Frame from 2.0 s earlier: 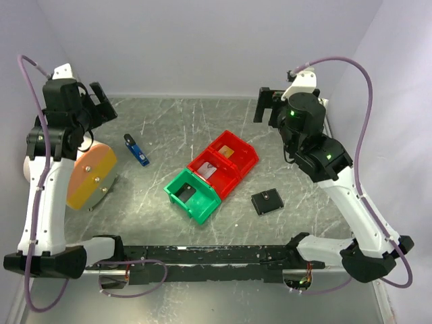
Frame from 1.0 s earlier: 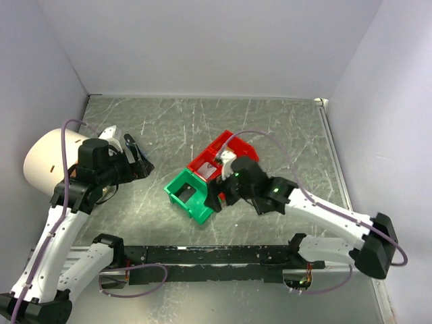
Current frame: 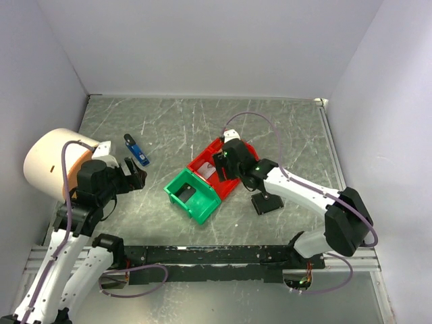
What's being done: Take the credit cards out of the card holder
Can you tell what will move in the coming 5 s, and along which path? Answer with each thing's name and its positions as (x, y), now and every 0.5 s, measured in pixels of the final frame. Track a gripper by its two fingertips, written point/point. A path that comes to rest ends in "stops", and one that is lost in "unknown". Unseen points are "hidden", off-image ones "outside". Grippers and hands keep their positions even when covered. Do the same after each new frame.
joined green and red bins: (212, 177) (212, 177) (212, 177) (213, 171) (220, 160) (225, 151) stops
black card holder: (267, 201) (267, 201) (267, 201) (267, 201) (267, 201) (267, 201) (267, 201) (267, 201) (250, 207) (225, 211) (219, 212)
robot's right gripper: (219, 172)/(235, 166) (223, 168)/(235, 162) (222, 163)/(232, 158) (226, 162)/(232, 159) (237, 156)/(243, 155) (236, 150)/(244, 151) (251, 149)/(268, 153) (270, 182)/(285, 190) (250, 195)/(263, 203) (219, 205)/(233, 204) (214, 207)/(224, 202)

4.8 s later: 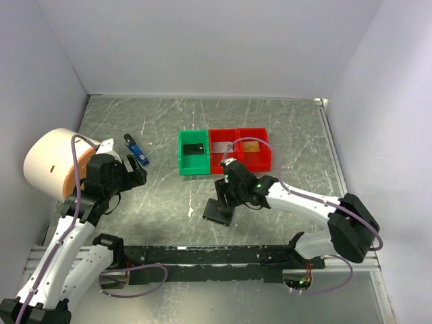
black card holder: (219, 212) (219, 212) (215, 214) (213, 218) stops
robot's left gripper: (125, 178)/(146, 172) (125, 178)/(146, 172) (161, 184)/(177, 182) (185, 220)/(203, 217) (194, 220)/(207, 213) (200, 218)/(204, 217) (201, 216)/(204, 215) stops
robot's right gripper: (218, 205)/(230, 201) (215, 208)/(223, 204) (215, 208)/(221, 207) (211, 212)/(218, 213) (211, 214)/(219, 216) (210, 213)/(221, 214) (213, 214)/(222, 211) (209, 217)/(218, 213) (208, 219)/(215, 216) (213, 217)/(216, 215) (213, 214)/(216, 213)

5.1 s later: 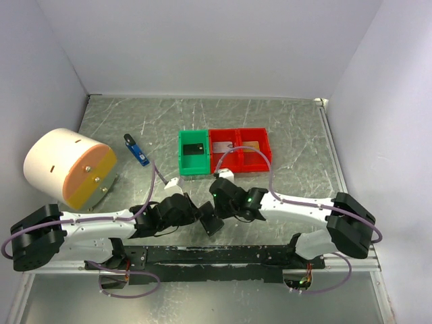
robot's left gripper: (200, 213)/(202, 213) (201, 213)/(203, 213) (200, 214)/(203, 213) (200, 214)/(202, 213) (200, 214)/(203, 213) (200, 213)/(203, 213) (201, 214)/(203, 213) (190, 216)/(206, 214) (177, 212)/(195, 208) (175, 214)/(193, 210) (188, 215)/(206, 214)
robot's right gripper: (215, 212)/(218, 212) (218, 213)/(224, 211) (217, 211)/(223, 209) (216, 205)/(223, 202) (214, 215)/(222, 212) (216, 212)/(220, 210) (217, 210)/(222, 209) (221, 205)/(222, 205) (202, 206)/(203, 206) (225, 198)/(226, 198) (235, 220)/(236, 220)

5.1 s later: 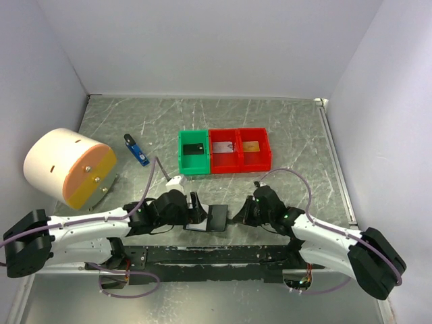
robot's left gripper: (189, 215)/(207, 214) (193, 214)/(207, 213) (193, 214)/(207, 212) (189, 211)/(206, 210) (194, 213)/(209, 213) (200, 216)/(213, 216) (200, 217)/(213, 216) (201, 219)/(213, 219) (196, 215)/(210, 215) (188, 217)/(203, 217) (196, 213)/(203, 213)
robot's right gripper: (234, 219)/(235, 219) (234, 219)/(235, 219) (234, 218)/(235, 218) (234, 218)/(235, 218) (234, 218)/(235, 218) (225, 203)/(233, 204) (215, 211)/(218, 211) (206, 213)/(215, 214) (210, 216)/(214, 216) stops

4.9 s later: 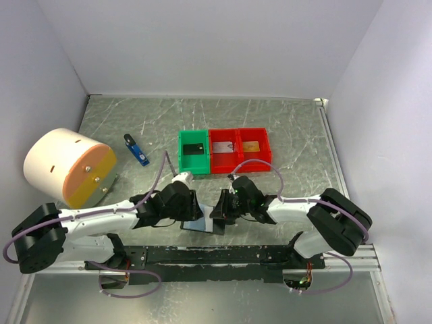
robot's left gripper: (195, 214)/(203, 214) (201, 219)/(208, 219) (195, 216)/(207, 215) (161, 201)/(179, 195) (159, 204)/(176, 199) (160, 207)/(177, 202) (166, 210)/(182, 206) (182, 217)/(191, 215) (189, 217)/(199, 216) (193, 211)/(202, 211) (197, 215)/(205, 214)
robot's right gripper: (210, 216)/(214, 216) (209, 215)/(215, 216) (209, 207)/(220, 209) (195, 209)/(213, 207) (189, 216)/(208, 212) (192, 217)/(208, 214) (195, 217)/(204, 216) stops

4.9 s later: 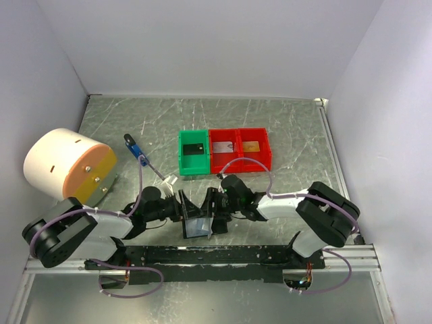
robot's left gripper: (197, 215)/(204, 214) (199, 216)/(206, 214) (194, 214)/(202, 213) (200, 230)/(205, 229) (210, 223)/(215, 222) (224, 215)/(229, 216) (227, 225)/(232, 225) (219, 212)/(227, 214) (169, 219)/(185, 215) (161, 220)/(178, 215) (164, 220)/(181, 216)
robot's right gripper: (196, 216)/(205, 217) (199, 216)/(206, 217) (202, 216)/(207, 217) (202, 215)/(207, 217) (201, 214)/(209, 216) (213, 200)/(231, 204) (223, 200)/(232, 202) (216, 201)/(225, 202) (191, 210)/(206, 208) (191, 215)/(208, 211) (192, 217)/(208, 213)

